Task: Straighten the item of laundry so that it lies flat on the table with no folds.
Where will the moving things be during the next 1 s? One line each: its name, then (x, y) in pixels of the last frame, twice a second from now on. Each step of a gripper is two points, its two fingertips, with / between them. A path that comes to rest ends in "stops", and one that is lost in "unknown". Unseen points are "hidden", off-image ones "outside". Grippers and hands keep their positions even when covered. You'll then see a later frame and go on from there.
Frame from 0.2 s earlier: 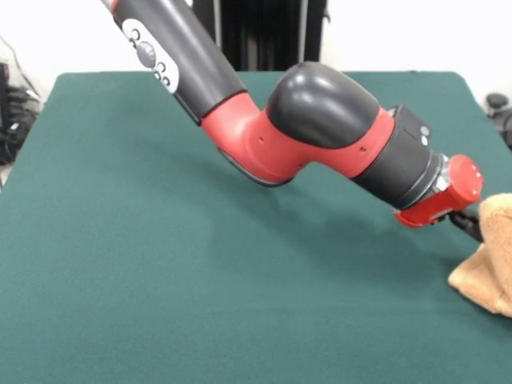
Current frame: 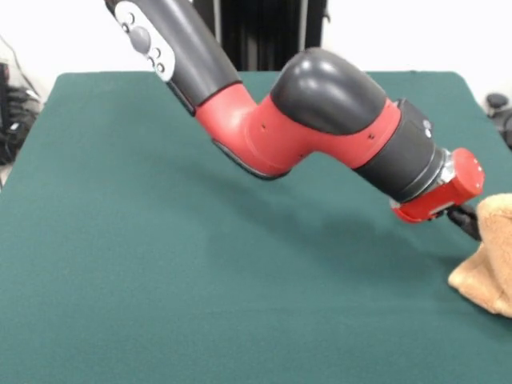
orange towel: (491, 260) (492, 262) (493, 271)
gripper: (495, 238)/(495, 238) (468, 264)/(468, 264) (474, 283)/(474, 283)

